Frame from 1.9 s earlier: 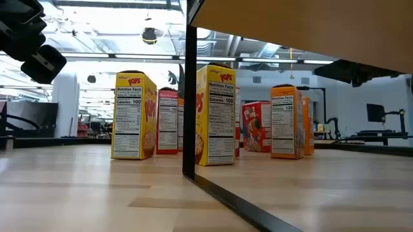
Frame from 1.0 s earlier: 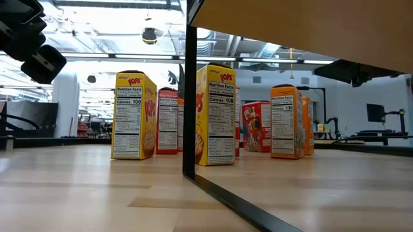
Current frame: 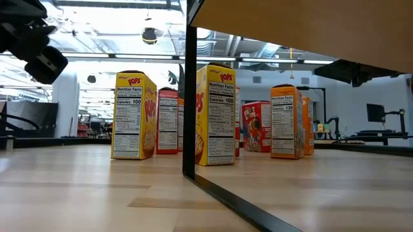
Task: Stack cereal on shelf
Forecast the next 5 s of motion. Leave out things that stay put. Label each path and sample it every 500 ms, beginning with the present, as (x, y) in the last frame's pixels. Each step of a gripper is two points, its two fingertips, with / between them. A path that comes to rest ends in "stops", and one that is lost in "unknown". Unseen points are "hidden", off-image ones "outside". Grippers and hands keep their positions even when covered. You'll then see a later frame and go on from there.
robot's left gripper: (53, 28)/(42, 17) (83, 46)/(79, 38) (93, 59)/(92, 52) (96, 63)/(96, 56) (96, 57)/(97, 48) (99, 18)/outside outside outside outside outside outside
robot's right gripper: (315, 81)/(315, 82) (315, 81)/(315, 82) (315, 81)/(315, 82) (315, 81)/(315, 81) (315, 80)/(315, 81) (315, 65)/(315, 67) (322, 20)/(320, 31) (304, 48)/(308, 60) (297, 85)/(303, 90) (298, 104)/(304, 105) (297, 118)/(300, 116)

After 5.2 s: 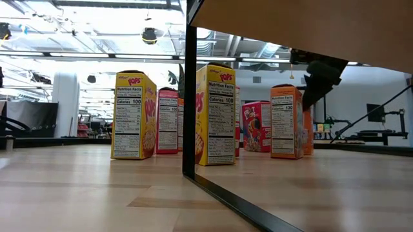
orange cereal box: (299, 126) (294, 100) (284, 50) (282, 44) (269, 42) (259, 42) (258, 40) (268, 34) (279, 28) hidden hidden
robot's left gripper: outside outside outside (259, 8)/outside (264, 22)/outside (267, 21)/outside (269, 16)/outside (269, 13)/outside (276, 3)/outside outside outside
robot's right gripper: (297, 118)/(300, 116) (297, 100)/(300, 100) (296, 36)/(298, 42) (301, 20)/(300, 29) (287, 14)/(285, 25) (278, 16)/(277, 27) (278, 13)/(277, 24) (278, 12)/(277, 25) outside/(304, 1) outside outside

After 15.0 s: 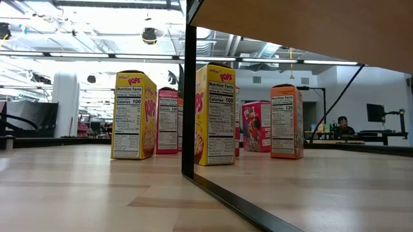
robot's right gripper: outside outside (388, 11)/(386, 12) outside (371, 38)/(369, 39) outside outside outside outside outside outside

